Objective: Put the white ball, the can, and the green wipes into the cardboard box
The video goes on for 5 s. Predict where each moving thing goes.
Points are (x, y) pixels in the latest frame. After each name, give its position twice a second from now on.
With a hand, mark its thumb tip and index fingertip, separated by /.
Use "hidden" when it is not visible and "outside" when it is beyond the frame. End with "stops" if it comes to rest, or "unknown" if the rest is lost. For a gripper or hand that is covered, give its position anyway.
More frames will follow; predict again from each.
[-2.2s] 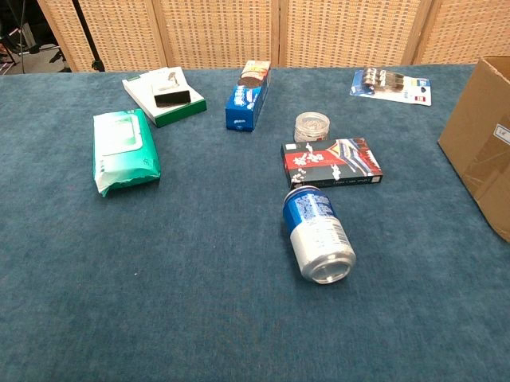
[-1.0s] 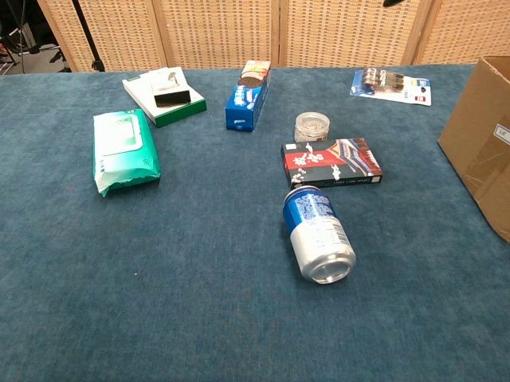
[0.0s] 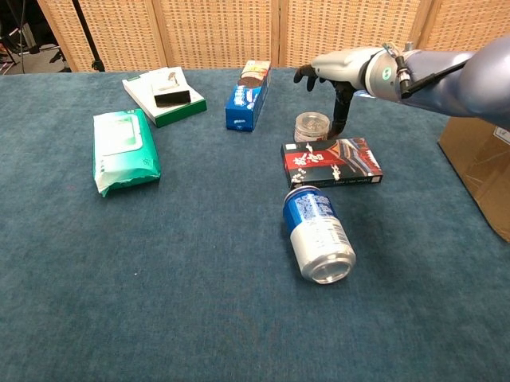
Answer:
small clear round jar: (312, 129) (310, 128) (301, 118) (329, 56) (389, 1) hidden hidden hidden hidden hidden hidden
right robot hand: (330, 136)/(296, 81) (317, 139)/(292, 94) (305, 128)/(289, 103) (335, 63)/(316, 46) (398, 2)/(375, 0) outside outside outside (498, 137)/(394, 128) (406, 209)/(316, 208) (358, 229)/(275, 231)

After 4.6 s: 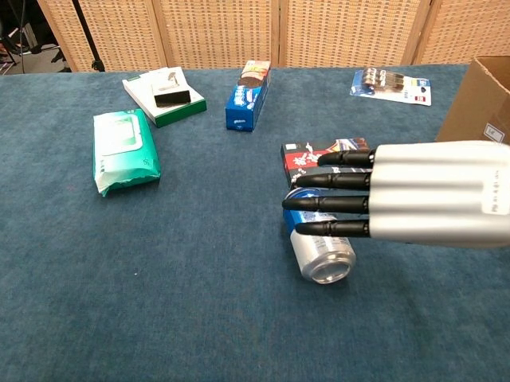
blue and silver can: (318, 235) (318, 235) (330, 236) (340, 207) (426, 95) (496, 40) (507, 54) (502, 92) hidden hidden hidden
right robot hand: (382, 227)/(296, 228) (351, 229)/(269, 232) (354, 235)/(289, 245) (362, 211)/(297, 219) (449, 101)/(385, 99) (507, 57)/(475, 48) (508, 76)/(496, 67) (508, 89)/(481, 74) outside outside outside

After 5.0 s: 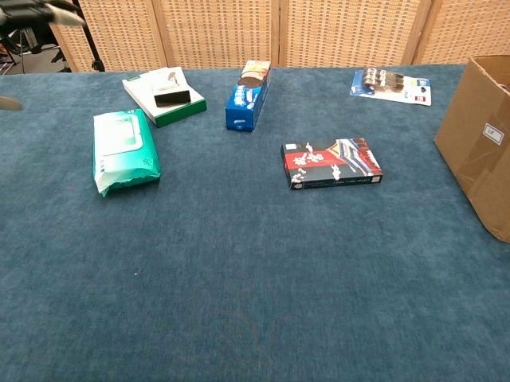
green wipes pack: (124, 151) (124, 151) (123, 152) (121, 149) (142, 140) (235, 167) (278, 183) (286, 219) (287, 228) stops
left robot hand: (20, 107)/(82, 22) (66, 147)/(136, 91) (96, 167)/(171, 127) (104, 168)/(156, 138) (124, 157)/(174, 130) (213, 185)/(272, 153) (265, 204)/(319, 166) (292, 224)/(357, 158) (226, 150)/(264, 78) (99, 66)/(102, 0) outside

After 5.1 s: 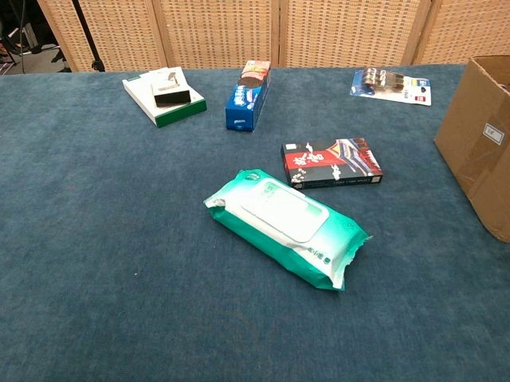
green wipes pack: (287, 228) (287, 228) (287, 228) (287, 218) (288, 212) (269, 200) (291, 52) (490, 13) (495, 21) (499, 28) hidden
right robot hand: outside (325, 229)/(230, 128) (291, 259)/(207, 169) (297, 249)/(232, 163) (302, 239)/(247, 160) (280, 222)/(234, 157) (303, 72)/(275, 0) outside outside outside outside

